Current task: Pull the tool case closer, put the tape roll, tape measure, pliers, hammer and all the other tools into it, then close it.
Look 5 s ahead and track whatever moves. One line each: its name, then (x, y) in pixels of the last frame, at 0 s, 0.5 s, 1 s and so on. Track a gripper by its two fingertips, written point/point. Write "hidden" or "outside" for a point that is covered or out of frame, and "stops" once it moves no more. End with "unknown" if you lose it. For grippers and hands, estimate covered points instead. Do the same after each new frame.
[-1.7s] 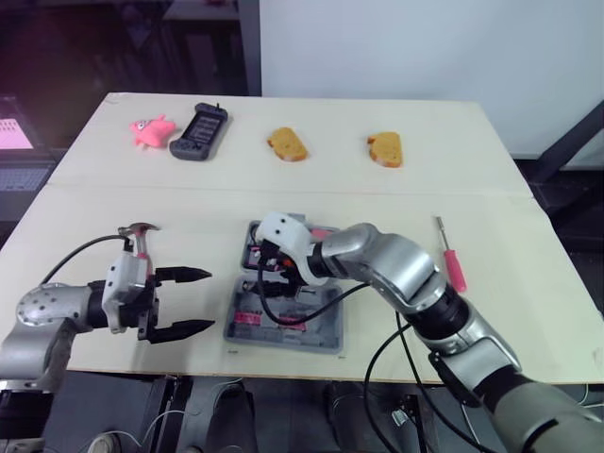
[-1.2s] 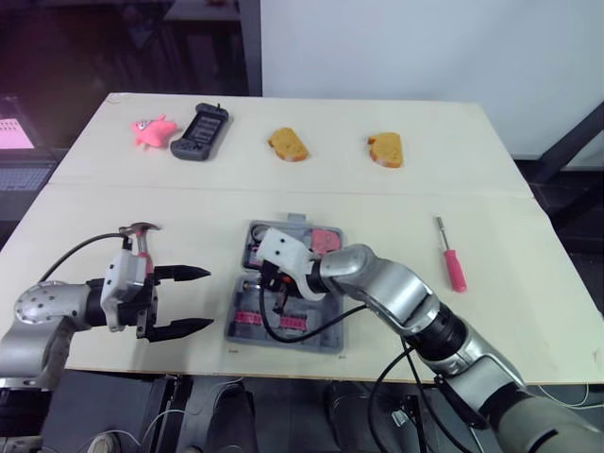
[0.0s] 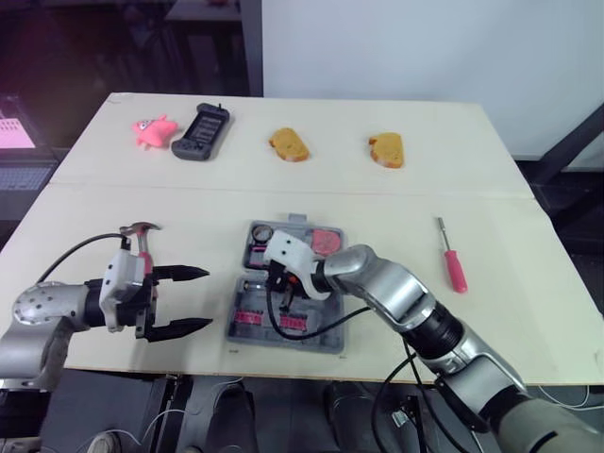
left gripper: (210, 273)/(213, 320) (210, 273)/(213, 320) (209, 272)/(213, 319) (187, 273)/(195, 319) (147, 279)/(161, 322) (124, 284)/(140, 324) (110, 271)/(146, 284) (118, 260)/(160, 257) (133, 248)/(169, 244) (144, 245)/(165, 244) (151, 248)/(161, 248)
right gripper: (267, 283)/(266, 288) (272, 286)/(271, 291) (270, 281)/(268, 285) (328, 280)/(325, 286) (424, 287)/(414, 302) (458, 289)/(438, 319) (408, 253)/(393, 296) (361, 238)/(352, 286) (351, 241)/(340, 287) stops

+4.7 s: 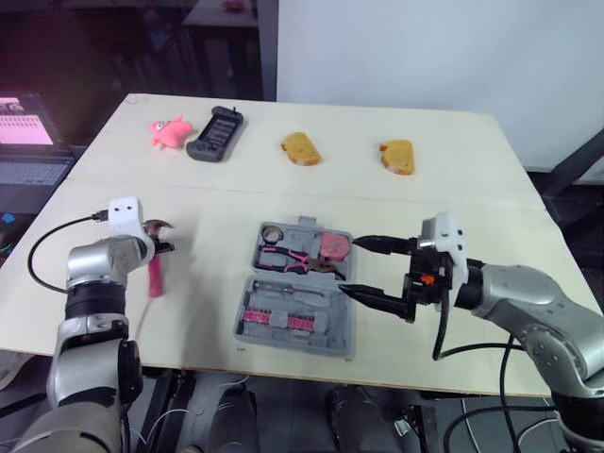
pink-handled hammer: (155, 256) (155, 257) (175, 261) (211, 275) (256, 293) (278, 295) (291, 297) (298, 300) (304, 302) stops
left gripper: (150, 247)/(160, 247) (152, 249)/(161, 249) (190, 253)/(196, 258) (236, 269)/(238, 277) (279, 291)/(280, 298) (301, 293)/(300, 299) (313, 296)/(311, 303) (318, 301)/(316, 308) (321, 300)/(318, 317) (322, 290)/(318, 322) (314, 263)/(318, 295)
right gripper: (351, 242)/(337, 285) (355, 243)/(339, 286) (358, 246)/(342, 288) (363, 250)/(347, 292) (367, 255)/(353, 298) (371, 264)/(356, 306) (372, 269)/(358, 311) (373, 273)/(358, 314) (374, 276)/(359, 317) stops

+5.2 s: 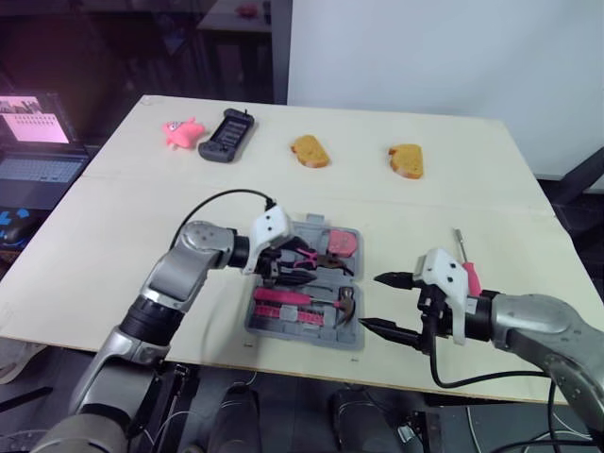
left gripper: (309, 247)/(317, 277) (307, 290)/(307, 294) (306, 288)/(306, 293) (311, 287)/(311, 292) (312, 289)/(312, 294) (307, 293)/(307, 298) (305, 298)/(305, 303) (306, 298)/(306, 303) (220, 263)/(223, 274) (134, 273)/(149, 313) (131, 276)/(148, 313)
right gripper: (374, 277)/(358, 319) (375, 280)/(359, 321) (377, 281)/(360, 321) (377, 282)/(361, 322) (377, 283)/(361, 322) (377, 284)/(361, 323) (377, 284)/(361, 324) (379, 282)/(362, 322) (413, 270)/(393, 307) (475, 288)/(452, 322) (492, 289)/(466, 318)

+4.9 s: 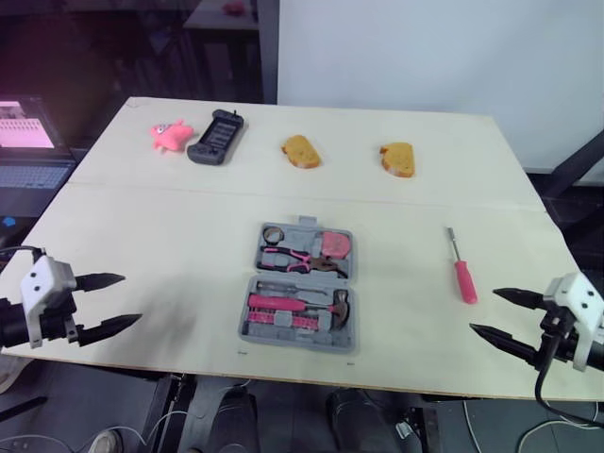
pink-handled screwdriver: (462, 267) (460, 266) (460, 265) (460, 265) (454, 270) (427, 291) (403, 310) (391, 317) (385, 319) stops
left gripper: (126, 277)/(142, 314) (153, 270)/(168, 310) (165, 271)/(179, 312) (166, 277)/(179, 320) (168, 281)/(180, 326) (175, 277)/(186, 321) (180, 274)/(189, 318) (178, 278)/(187, 321) (177, 278)/(186, 322) (180, 279)/(189, 323) (186, 283)/(195, 327)
right gripper: (492, 291)/(469, 325) (491, 280)/(456, 292) (485, 273)/(449, 275) (474, 269)/(448, 268) (460, 269)/(442, 268) (432, 290)/(417, 289) (407, 308)/(394, 308) (397, 314)/(380, 315) (408, 283)/(375, 295) (385, 274)/(375, 316) (394, 290)/(378, 314)

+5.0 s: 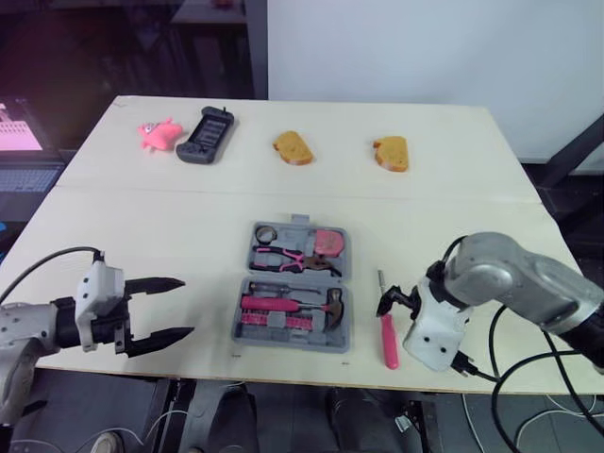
pink-handled screwdriver: (387, 321) (385, 319) (391, 311) (399, 302) (403, 299) (400, 305) (400, 307) (401, 308) (403, 309) (401, 307) (396, 304)
left gripper: (186, 283)/(195, 327) (196, 290)/(202, 338) (203, 290)/(207, 340) (209, 287)/(213, 339) (214, 288)/(217, 339) (216, 291)/(218, 341) (216, 293)/(217, 343) (216, 292)/(217, 342) (216, 289)/(217, 339) (215, 285)/(217, 333) (215, 285)/(217, 332)
right gripper: (394, 290)/(378, 314) (391, 303)/(371, 313) (391, 304)/(378, 305) (393, 302)/(390, 294) (394, 300)/(398, 290) (390, 299)/(401, 295) (383, 297)/(405, 295) (380, 300)/(409, 294) (385, 312)/(415, 289) (377, 304)/(416, 301) (380, 298)/(408, 301)

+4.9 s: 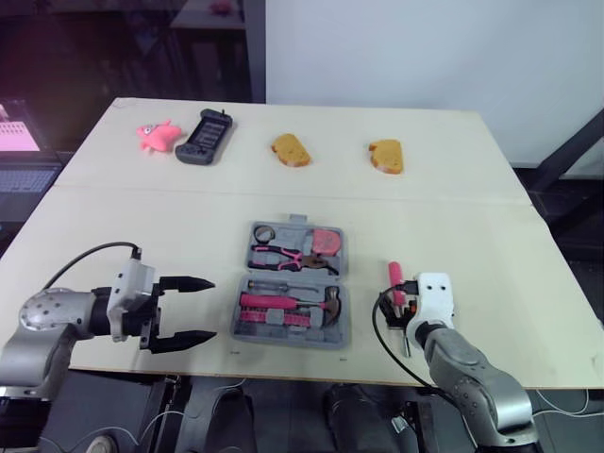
pink-handled screwdriver: (399, 307) (382, 293) (365, 280) (344, 280) (317, 300) (290, 321) (282, 328) (279, 330) stops
left gripper: (215, 285)/(217, 332) (212, 283)/(215, 330) (209, 281)/(213, 328) (206, 282)/(210, 329) (203, 287)/(206, 335) (200, 292)/(202, 340) stops
right gripper: (383, 300)/(412, 304) (369, 290)/(390, 288) (354, 280)/(367, 273) (336, 282)/(343, 272) (312, 303)/(317, 294) (289, 324)/(291, 316) (280, 332)/(282, 324) (277, 335)/(279, 327) (272, 342)/(276, 326) (258, 350)/(266, 318) (265, 338)/(268, 326)

